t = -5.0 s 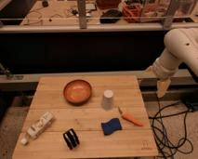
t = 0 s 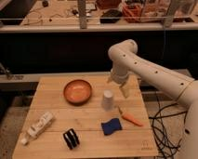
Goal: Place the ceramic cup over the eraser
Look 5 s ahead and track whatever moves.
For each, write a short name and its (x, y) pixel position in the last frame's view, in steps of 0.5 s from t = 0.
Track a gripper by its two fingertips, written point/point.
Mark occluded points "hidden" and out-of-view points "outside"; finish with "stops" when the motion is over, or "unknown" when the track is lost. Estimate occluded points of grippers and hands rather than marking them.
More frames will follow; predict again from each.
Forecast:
robot's right gripper: (126, 98)/(110, 85) (123, 99)/(107, 87) (121, 100)/(104, 89) (119, 101)/(102, 90) (117, 102)/(100, 92) (116, 102)/(100, 92) (116, 102)/(100, 93) (116, 102)/(100, 93) (117, 102)/(101, 93) (116, 101)/(101, 93) (116, 101)/(102, 94)

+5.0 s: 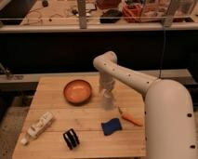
white ceramic cup: (108, 100) (107, 100) (106, 100) (106, 100) (105, 100) (104, 100) (103, 100) (103, 100) (102, 100) stops
robot's right gripper: (116, 101)/(102, 94) (112, 99)/(106, 96) (110, 95)/(109, 95) (112, 95)/(111, 94) (114, 92)/(113, 92) (116, 91)/(115, 91) (115, 92)/(113, 91) (113, 92)/(111, 92) (110, 93)/(109, 93) (107, 94)/(106, 94) (102, 97)/(101, 96)

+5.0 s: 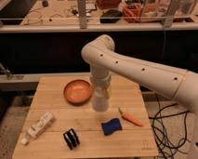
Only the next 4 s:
white ceramic cup: (100, 100) (98, 102) (96, 104) (93, 106) (91, 108) (89, 110) (87, 112) (84, 114) (82, 117)
robot's right gripper: (102, 97)/(101, 96) (98, 99)/(97, 98) (94, 101)/(93, 101) (89, 104)/(88, 104) (85, 107)/(84, 107) (83, 111)/(81, 110) stops

